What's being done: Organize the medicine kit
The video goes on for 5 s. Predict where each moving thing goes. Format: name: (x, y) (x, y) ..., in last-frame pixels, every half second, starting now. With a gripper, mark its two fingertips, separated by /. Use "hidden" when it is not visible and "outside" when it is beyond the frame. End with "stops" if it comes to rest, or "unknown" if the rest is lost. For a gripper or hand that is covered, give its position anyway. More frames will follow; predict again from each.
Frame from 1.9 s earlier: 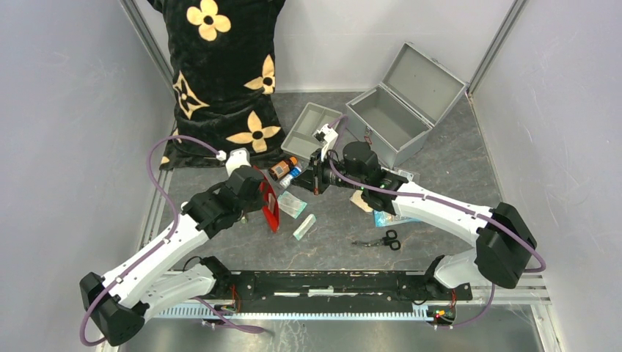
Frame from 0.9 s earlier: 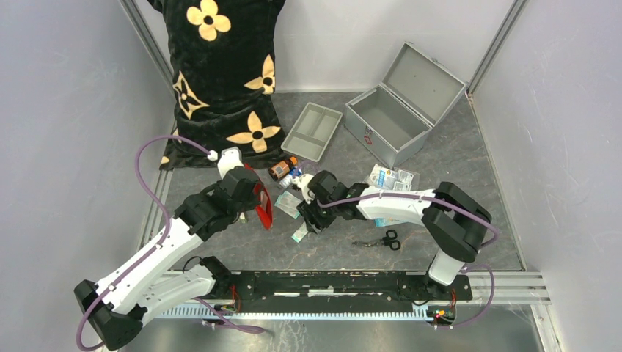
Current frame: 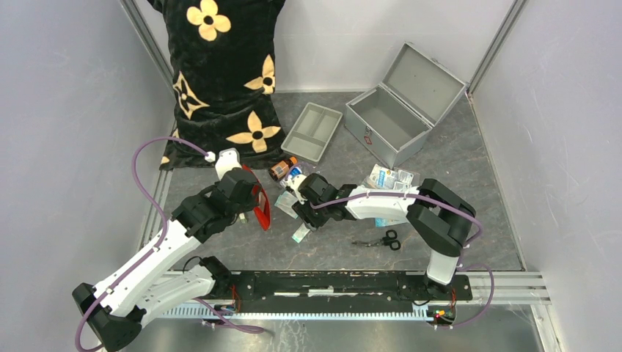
clear square gauze packet: (288, 204) (288, 204) (290, 204) (289, 205) (289, 204) (289, 206) (289, 205) (293, 204) (297, 203) (300, 203) (297, 196)
robot's right gripper: (307, 225)/(314, 217) (311, 219)/(311, 219) (311, 213)/(311, 213) (304, 212)/(312, 204) (287, 210)/(301, 191) (284, 215)/(297, 195) (288, 213)/(297, 201) (296, 208)/(301, 202) (302, 205)/(304, 203) (303, 205)/(303, 205) (308, 202)/(308, 202)

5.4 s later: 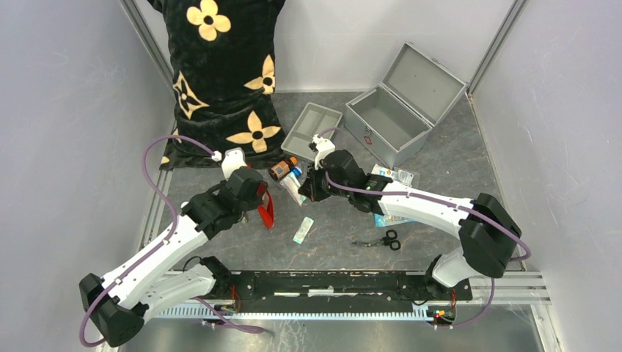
red first aid pouch: (263, 199) (267, 198) (269, 200) (270, 200) (270, 199) (269, 199) (266, 199) (255, 195) (247, 194) stops
clear square gauze packet: (294, 191) (282, 190) (276, 192) (272, 194) (271, 196) hidden hidden hidden hidden hidden hidden
narrow white and teal packet: (303, 229) (303, 229) (303, 229) (303, 229) (303, 229) (303, 229) (303, 229) (303, 229) (303, 229) (312, 227) (321, 224)
robot's left gripper: (254, 193)/(254, 193) (258, 192)/(258, 192) (260, 192)/(260, 192) (261, 193)/(261, 193) (261, 194)/(261, 194) (261, 194)/(261, 194) (255, 195)/(255, 195) (247, 192)/(247, 192) stops
robot's right gripper: (300, 190)/(300, 190) (285, 189)/(285, 189) (279, 198)/(279, 198) (273, 193)/(273, 193) (271, 195)/(274, 194) (269, 192)/(274, 190) (298, 193)/(310, 188) (303, 232)/(323, 228) (293, 230)/(314, 228) (300, 230)/(320, 227) (317, 226)/(330, 222)

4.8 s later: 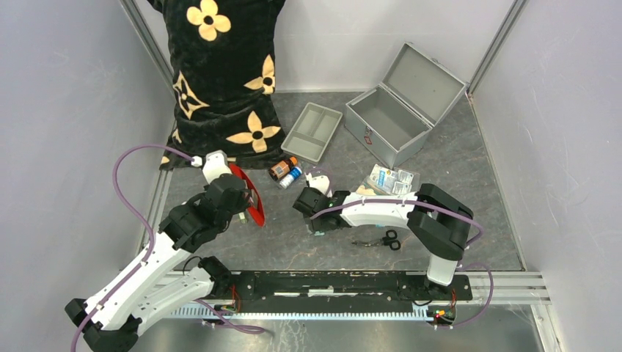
red first aid pouch: (248, 194) (251, 195) (255, 195) (260, 196) (263, 197) (263, 197) (263, 197) (263, 197) (263, 197) (264, 198) (277, 198)
narrow white and teal packet: (318, 226) (324, 222) (327, 221) (329, 221) (331, 221) hidden hidden (292, 199) (264, 199) hidden hidden
robot's left gripper: (242, 192)/(242, 192) (243, 192)/(243, 192) (249, 192)/(249, 192) (257, 194)/(257, 194) (257, 194)/(257, 194) (257, 194)/(257, 194) (257, 194)/(257, 194) (258, 194)/(258, 194) (258, 193)/(258, 193) (258, 195)/(258, 195) (266, 192)/(266, 192)
robot's right gripper: (314, 227)/(332, 222) (320, 226)/(328, 223) (329, 225)/(332, 224) (324, 217)/(328, 215) (329, 224)/(337, 220) (330, 228)/(336, 225) (332, 224)/(332, 224) (295, 210)/(295, 210) (268, 209)/(268, 209) (270, 200)/(278, 196) (306, 185)/(327, 172)

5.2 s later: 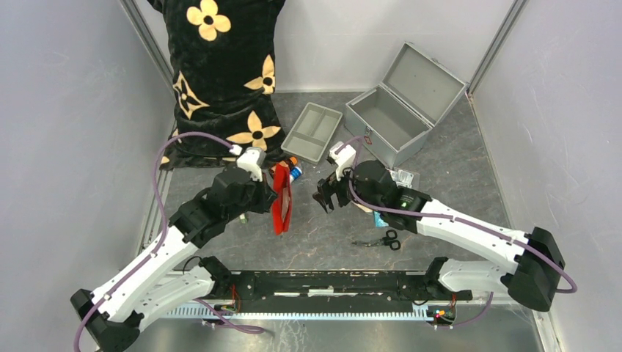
red first aid pouch: (282, 198) (301, 202) (305, 202) (304, 199) (312, 185) (331, 160) (331, 157) (331, 155) (330, 154) (329, 152) (320, 149)
robot's left gripper: (277, 194)/(277, 194) (299, 197)/(299, 197) (303, 197)/(303, 197) (304, 194)/(304, 194) (289, 166)/(306, 189) (274, 152)/(297, 172) (276, 155)/(296, 181) (291, 154)/(304, 176) (291, 157)/(301, 176) (300, 166)/(300, 166) (294, 153)/(294, 153)
robot's right gripper: (313, 195)/(331, 177) (315, 192)/(321, 164) (324, 179)/(322, 155) (320, 184)/(316, 168) (330, 168)/(330, 168) (356, 142)/(356, 142) (362, 135)/(362, 135) (361, 134)/(361, 134) (360, 133)/(360, 133) (360, 130)/(360, 126) (366, 114)/(374, 108)

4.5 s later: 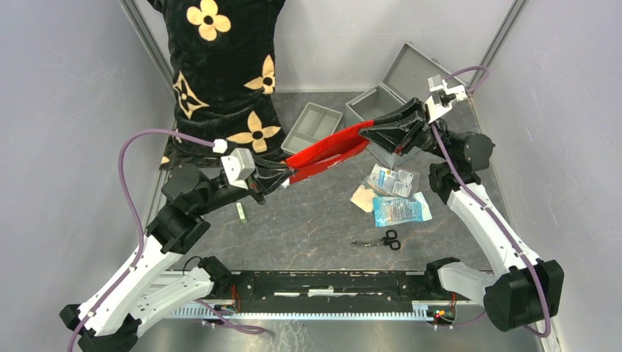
red first aid pouch: (328, 152) (320, 149) (311, 147) (312, 148) (314, 149) (315, 150) (312, 150) (307, 152) (308, 156) (309, 161) (311, 166)
robot's left gripper: (300, 166)/(300, 166) (295, 153)/(295, 153) (297, 153)/(297, 153) (298, 154)/(298, 154) (300, 155)/(300, 155) (301, 156)/(301, 156) (300, 156)/(300, 156) (298, 158)/(298, 158) (299, 160)/(299, 160) (299, 167)/(299, 167) (299, 174)/(299, 174)
robot's right gripper: (360, 129)/(360, 124) (363, 115)/(371, 109) (309, 150)/(313, 142) (299, 159)/(302, 153) (298, 159)/(300, 154) (297, 158)/(297, 156) (295, 156)/(295, 156) (299, 150)/(299, 150) (310, 146)/(310, 146) (326, 146)/(326, 146) (339, 142)/(339, 142)

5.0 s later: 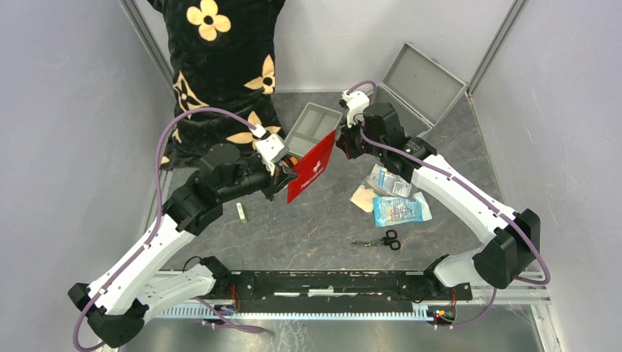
red first aid pouch: (311, 166) (310, 159) (313, 157) (320, 162) (351, 124) (378, 99) (383, 101) (385, 112) (384, 118) (383, 123) (383, 128)
robot's left gripper: (299, 174)/(299, 174) (289, 167)/(289, 167) (287, 168)/(287, 168) (291, 174)/(291, 174) (262, 137)/(289, 154) (265, 154)/(293, 164) (263, 157)/(290, 166) (264, 158)/(292, 168) (266, 159)/(293, 169) stops
robot's right gripper: (339, 142)/(339, 142) (347, 151)/(361, 138) (341, 162)/(348, 134) (345, 160)/(345, 155) (362, 111)/(362, 111) (399, 109)/(399, 109) (396, 102)/(396, 102) (394, 114)/(394, 114) (392, 119)/(396, 122) (401, 105)/(416, 110) (408, 99)/(426, 101)

